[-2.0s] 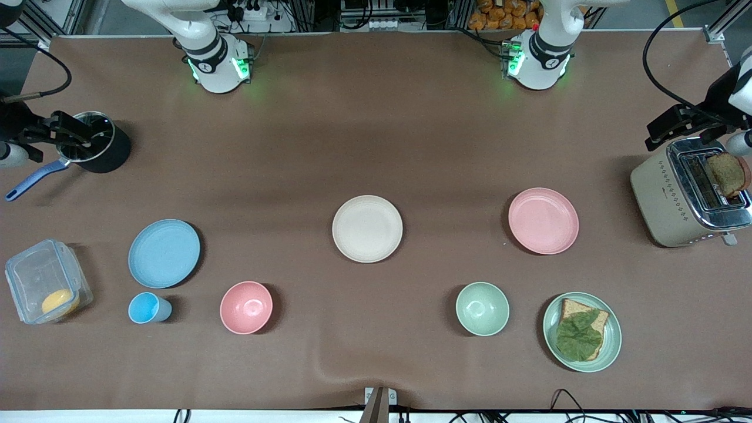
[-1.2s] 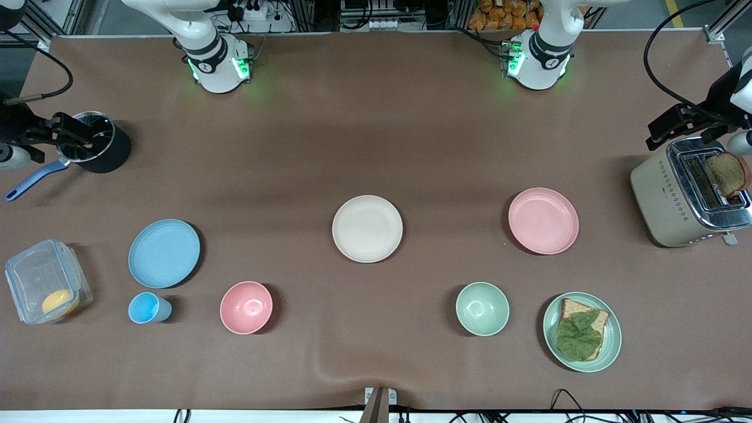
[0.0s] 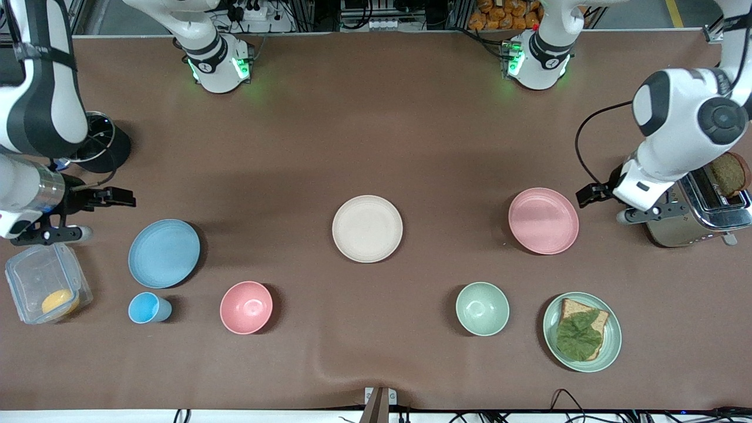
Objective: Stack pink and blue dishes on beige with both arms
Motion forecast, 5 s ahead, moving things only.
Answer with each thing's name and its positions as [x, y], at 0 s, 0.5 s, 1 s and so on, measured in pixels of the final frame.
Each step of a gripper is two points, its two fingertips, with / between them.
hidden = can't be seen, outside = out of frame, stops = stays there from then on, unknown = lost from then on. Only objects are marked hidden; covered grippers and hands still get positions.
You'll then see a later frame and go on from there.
pink plate: [543, 221] [543, 221] [543, 221] [543, 221] [542, 222] [518, 233] [453, 225] [397, 215] [378, 218] [371, 224] [368, 227]
blue plate: [165, 253] [165, 253] [165, 253] [165, 253] [165, 253] [165, 253] [167, 255] [172, 255] [167, 253] [179, 248] [190, 237]
robot's left gripper: [581, 205]/[617, 200] [571, 214]/[602, 208] [560, 220]/[589, 215] [561, 219]/[585, 214] [569, 218]/[573, 217] [554, 227]/[556, 227] [480, 218]/[481, 218] [426, 201]/[428, 201] [408, 206]/[409, 206] [402, 211]/[403, 211] [391, 213]/[402, 209]
robot's right gripper: [95, 207]/[133, 203] [103, 226]/[138, 224] [107, 241]/[136, 240] [115, 245]/[144, 244] [128, 256]/[156, 254] [129, 259]/[158, 256] [135, 261]/[150, 259] [147, 258]/[147, 258] [137, 255]/[137, 255] [149, 255]/[149, 255] [163, 245]/[163, 245]

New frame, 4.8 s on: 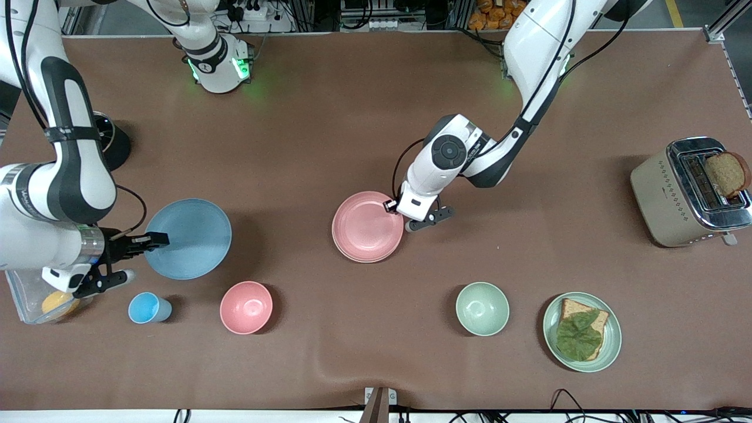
blue plate: [188, 239] [195, 234] [215, 223] [281, 216] [344, 216] [358, 218] [364, 216] [368, 217] [368, 221] stops
robot's left gripper: [395, 211]/[399, 209] [429, 243]/[455, 231] [564, 230]/[601, 213] [615, 189]/[661, 178] [626, 167]/[672, 160] [631, 160]/[678, 153] [621, 163]/[668, 157] stops
robot's right gripper: [158, 247]/[158, 247] [166, 244]/[166, 244] [186, 234]/[186, 234] [248, 220]/[248, 220] [313, 218]/[313, 218] [329, 219]/[329, 219] [335, 215]/[335, 215] [339, 216]/[339, 216] [330, 221]/[346, 219] [269, 235]/[300, 229] [184, 225]/[220, 217]

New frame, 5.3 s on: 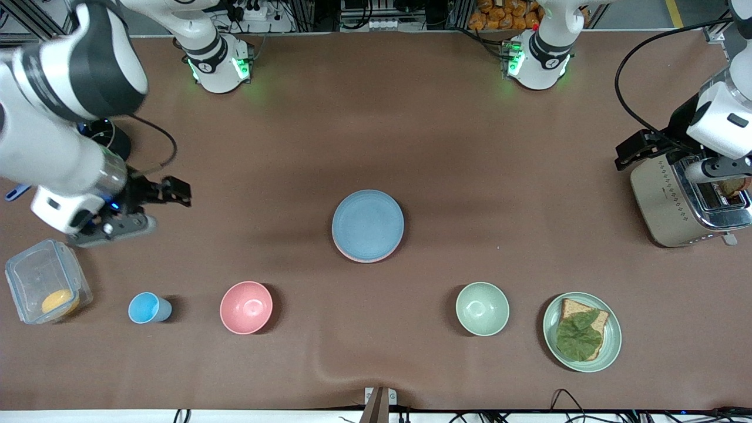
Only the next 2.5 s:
robot's right gripper: [143, 212]/[186, 201] [34, 153]/[85, 147] [63, 111]/[115, 101] [59, 99]/[112, 88] [59, 120]/[112, 113] [37, 144]/[88, 140]

